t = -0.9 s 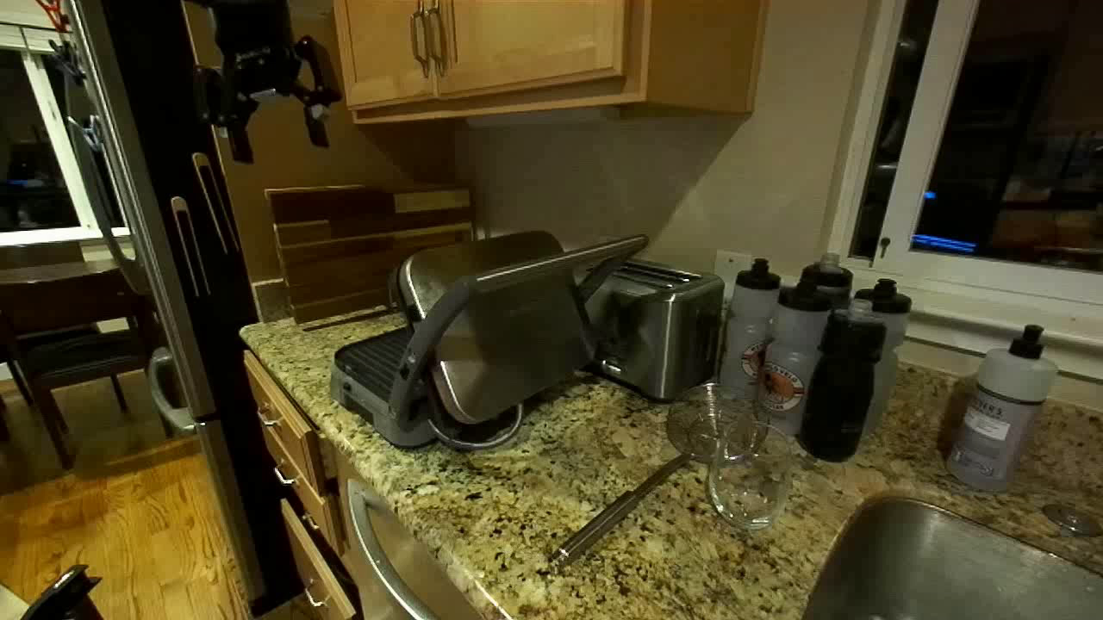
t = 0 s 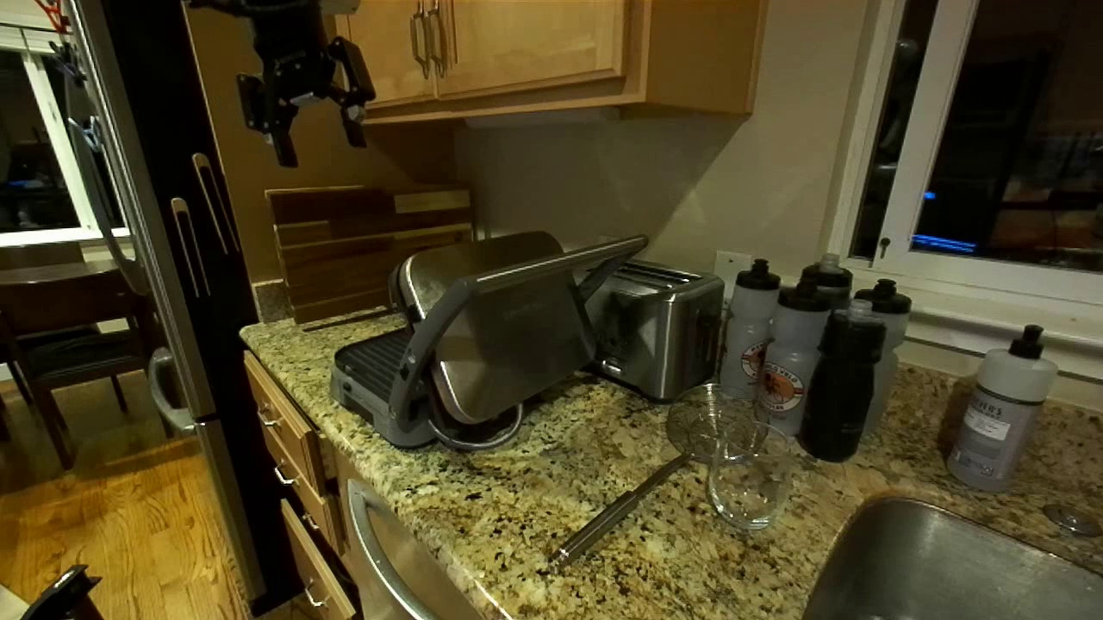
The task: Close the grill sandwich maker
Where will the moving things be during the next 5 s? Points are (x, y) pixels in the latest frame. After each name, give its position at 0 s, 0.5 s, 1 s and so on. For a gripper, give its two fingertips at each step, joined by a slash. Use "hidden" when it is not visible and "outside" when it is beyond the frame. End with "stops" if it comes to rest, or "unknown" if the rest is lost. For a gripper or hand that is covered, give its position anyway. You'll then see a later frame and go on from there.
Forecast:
black robot gripper: (290, 165)/(357, 146) (350, 187)/(411, 171) (367, 193)/(427, 180) (398, 200)/(457, 189) (468, 230)/(525, 229) (525, 254)/(580, 263) (532, 260)/(586, 269) (540, 267)/(585, 277) (550, 270)/(576, 282) (555, 268)/(567, 279) (546, 257)/(556, 268)

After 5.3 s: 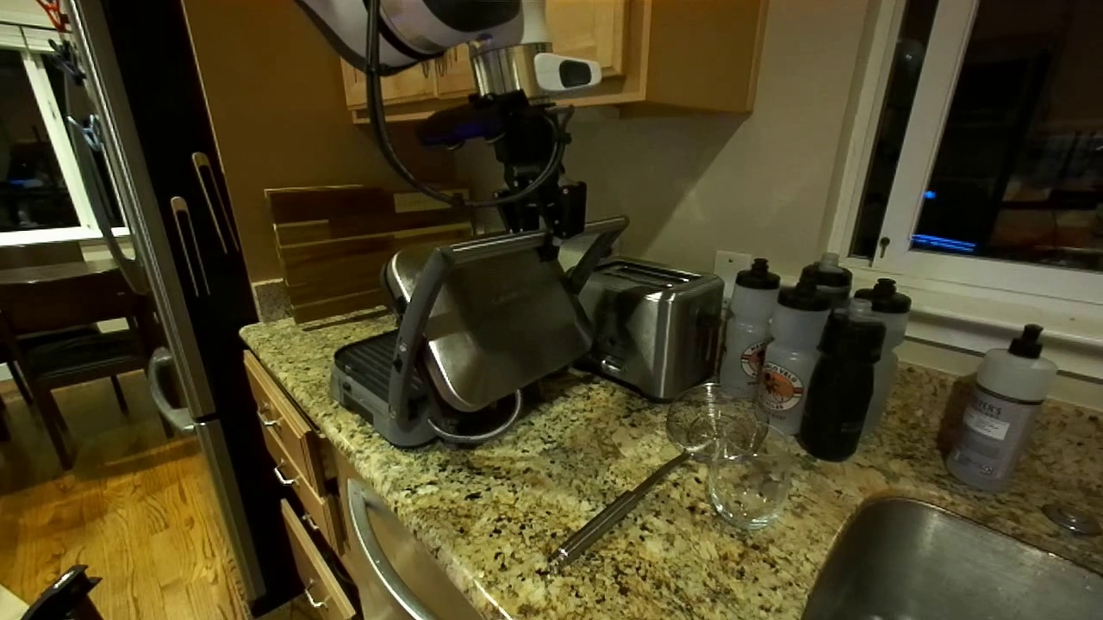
stainless steel sandwich grill lid: (493, 320) (475, 307) (460, 301) (452, 300) (450, 301) (446, 305) (441, 313) (438, 320) (435, 326) stops
black robot gripper: (541, 251)/(550, 262) (504, 223)/(511, 233) (463, 217)/(470, 226) (439, 221)/(446, 230) (433, 224)/(440, 232) (421, 232)/(427, 240) (403, 250)/(410, 258) (396, 266)/(403, 275) (394, 280)/(402, 289) (390, 288)/(405, 296) (376, 277)/(413, 286)

